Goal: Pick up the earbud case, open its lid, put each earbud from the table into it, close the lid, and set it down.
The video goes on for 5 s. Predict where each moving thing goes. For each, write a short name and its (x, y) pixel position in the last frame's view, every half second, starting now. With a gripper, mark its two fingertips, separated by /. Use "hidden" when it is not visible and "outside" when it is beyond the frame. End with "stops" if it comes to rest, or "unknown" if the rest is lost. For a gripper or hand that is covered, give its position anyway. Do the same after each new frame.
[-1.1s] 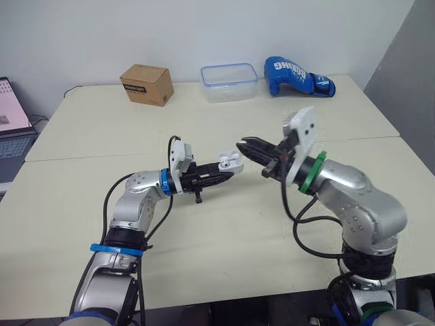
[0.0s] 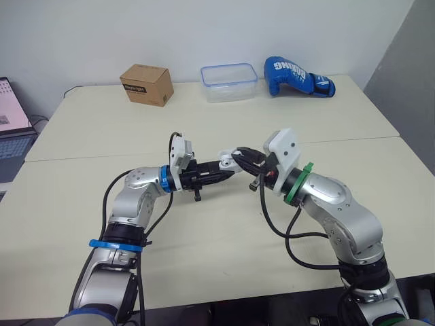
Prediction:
white earbud case: (230, 161) (231, 160) (231, 161) (232, 163) (231, 166) (230, 168) (225, 171) (226, 184) stops
white earbud: (236, 154) (236, 158) hidden (237, 163) hidden hidden hidden hidden hidden hidden hidden
left gripper: (235, 173)/(231, 163) (235, 171)/(231, 162) (235, 172)/(231, 163) (235, 175)/(231, 165) (234, 177)/(230, 166) (233, 178)/(229, 168) (228, 179)/(225, 171) (229, 190)/(225, 183) (232, 194)/(226, 186) (221, 199)/(213, 190) (191, 215)/(178, 206)
right gripper: (231, 155)/(237, 149) (230, 160)/(237, 151) (229, 153)/(242, 138) (237, 136)/(241, 131) (230, 143)/(232, 141) (226, 154)/(228, 152) (249, 158)/(251, 156) (265, 167)/(266, 164) (266, 175)/(268, 173) (268, 188)/(269, 186) (271, 212)/(273, 210)

